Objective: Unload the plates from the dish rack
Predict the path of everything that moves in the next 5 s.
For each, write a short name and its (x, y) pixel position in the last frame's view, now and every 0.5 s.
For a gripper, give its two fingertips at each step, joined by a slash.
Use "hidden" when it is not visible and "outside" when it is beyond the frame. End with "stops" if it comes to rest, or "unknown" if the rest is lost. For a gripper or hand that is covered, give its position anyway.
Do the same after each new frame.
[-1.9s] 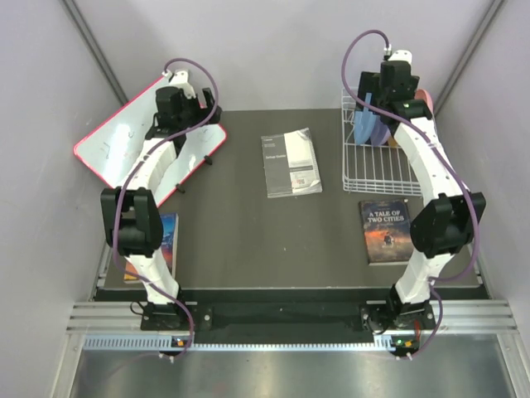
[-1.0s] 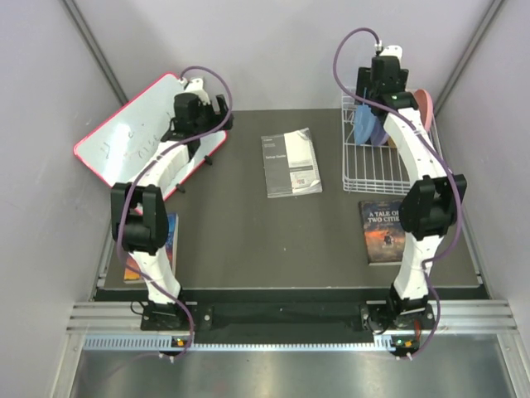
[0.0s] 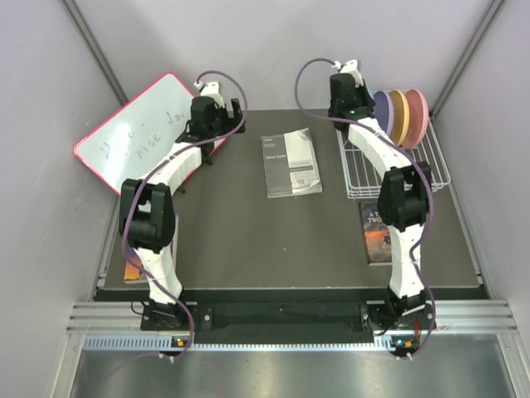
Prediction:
blue plate: hidden (366, 94) (329, 99) (299, 146) (282, 170) (254, 191) (232, 201) (233, 207) stops
robot's left gripper: (218, 122)/(243, 120) (218, 124)/(243, 122) (246, 135)/(264, 133) (266, 147)/(281, 145) (273, 155)/(275, 154) (233, 203)/(236, 202) (211, 210)/(214, 209) (206, 226)/(220, 220) (202, 218)/(221, 211) (207, 197)/(227, 192) (211, 198)/(231, 194)
robot's right gripper: (372, 103)/(373, 103) (392, 85)/(392, 85) (357, 99)/(358, 99) (330, 134)/(331, 133) (323, 136)/(339, 136) (354, 131)/(373, 133) (355, 128)/(374, 131) (364, 123)/(385, 126) (375, 121)/(395, 123) (387, 114)/(391, 114) (391, 113)/(393, 113)

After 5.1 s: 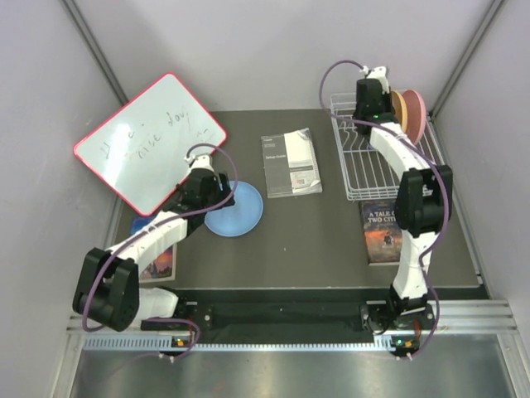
purple plate: hidden (391, 95) (355, 107) (314, 132) (298, 148) (292, 155) (288, 160) (279, 165) (254, 179) (233, 200) (233, 205)
robot's left gripper: (211, 198)/(232, 194) (211, 192)/(233, 187) (223, 179)/(245, 176) (240, 172)/(259, 169) (247, 164)/(263, 162) (255, 164)/(260, 163) (255, 166)/(261, 165) (253, 169)/(253, 169) (219, 177)/(219, 177) (202, 208)/(202, 208) (196, 213)/(210, 208)
robot's right gripper: (391, 112)/(393, 111) (399, 101)/(400, 101) (389, 94)/(390, 94) (340, 132)/(341, 132) (330, 141)/(331, 141) (321, 148)/(322, 148) (318, 151)/(319, 151) (308, 153)/(319, 152) (334, 146)/(356, 147) (367, 130)/(390, 134) (372, 127)/(395, 130)

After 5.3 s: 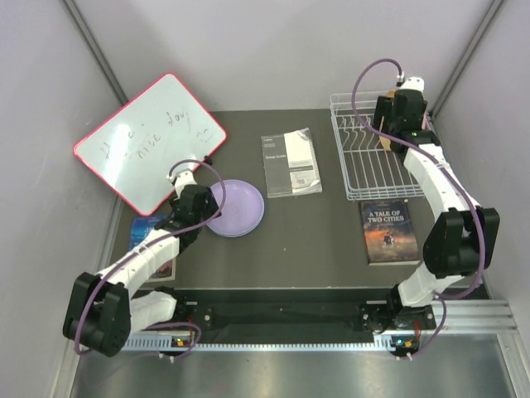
yellow plate: (391, 120) (391, 120) (392, 119) (403, 110) (397, 95) (336, 122) (295, 152) (281, 163) (275, 171) (263, 178) (238, 191)
robot's left gripper: (193, 213)/(213, 206) (205, 193)/(226, 188) (210, 192)/(231, 188) (211, 192)/(232, 188) (213, 192)/(234, 188) (228, 177)/(248, 175) (242, 169)/(258, 168) (248, 164)/(248, 164) (243, 175)/(243, 175) (236, 181)/(236, 181) (197, 204)/(197, 204)
robot's right gripper: (381, 122)/(405, 125) (394, 116)/(411, 117) (408, 118)/(409, 118) (407, 118)/(407, 118) (420, 104)/(421, 104) (369, 116)/(370, 116) (324, 152)/(325, 152) (307, 158)/(308, 158) (299, 159)/(319, 157) (304, 163)/(324, 160) (353, 142)/(377, 145)

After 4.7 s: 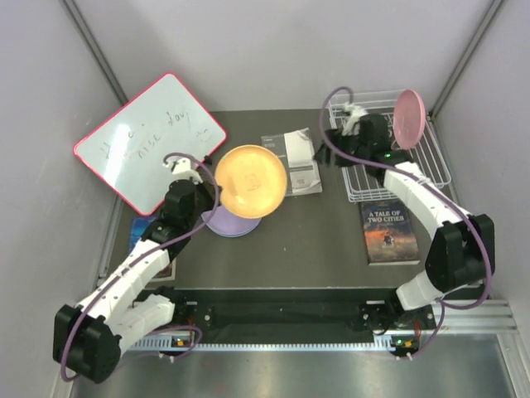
yellow plate: (251, 182) (227, 200) (233, 205) (234, 209) stops
pink plate: (409, 119) (409, 119) (409, 119) (409, 119) (409, 119) (410, 119) hidden (418, 97) (384, 85) (308, 145) (283, 154)
robot's left gripper: (219, 188)/(219, 188) (196, 208)/(196, 208) (202, 213)/(202, 213) (193, 215)/(215, 208) (216, 182)/(238, 179) (232, 182)/(252, 181) (234, 184)/(253, 183) (232, 184)/(252, 182) (233, 181)/(253, 179) (242, 167)/(259, 166) (243, 164)/(259, 163)
robot's right gripper: (317, 157)/(337, 155) (350, 143)/(374, 145) (349, 143)/(373, 146) (355, 142)/(380, 144) (402, 106)/(430, 109) (424, 113)/(436, 113) (427, 110)/(428, 110) (434, 98)/(435, 98) (422, 87)/(423, 88) (339, 142)/(340, 142) (312, 150)/(313, 150)

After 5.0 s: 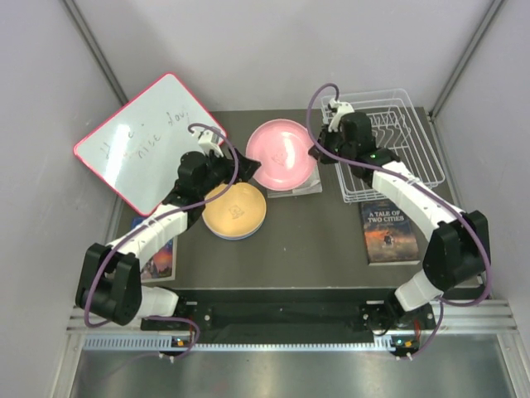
pink plate: (282, 154) (278, 162) (272, 172) (248, 181) (237, 195) (236, 200) (234, 207) stops
robot's left gripper: (243, 163)/(259, 163) (248, 165)/(248, 164) (242, 174)/(242, 174) (218, 181)/(219, 181) (206, 201)/(207, 201) (205, 207)/(209, 205) (195, 210)/(214, 203) (192, 185)/(217, 179) (199, 167)/(225, 162) (201, 164)/(226, 161) unknown
robot's right gripper: (310, 151)/(311, 151) (307, 156)/(308, 156) (298, 155)/(313, 154) (306, 153)/(324, 151) (313, 151)/(331, 150) (314, 157)/(333, 157) (319, 156)/(338, 156) (340, 146)/(367, 146) (364, 153)/(397, 156) (367, 158)/(400, 162) unknown

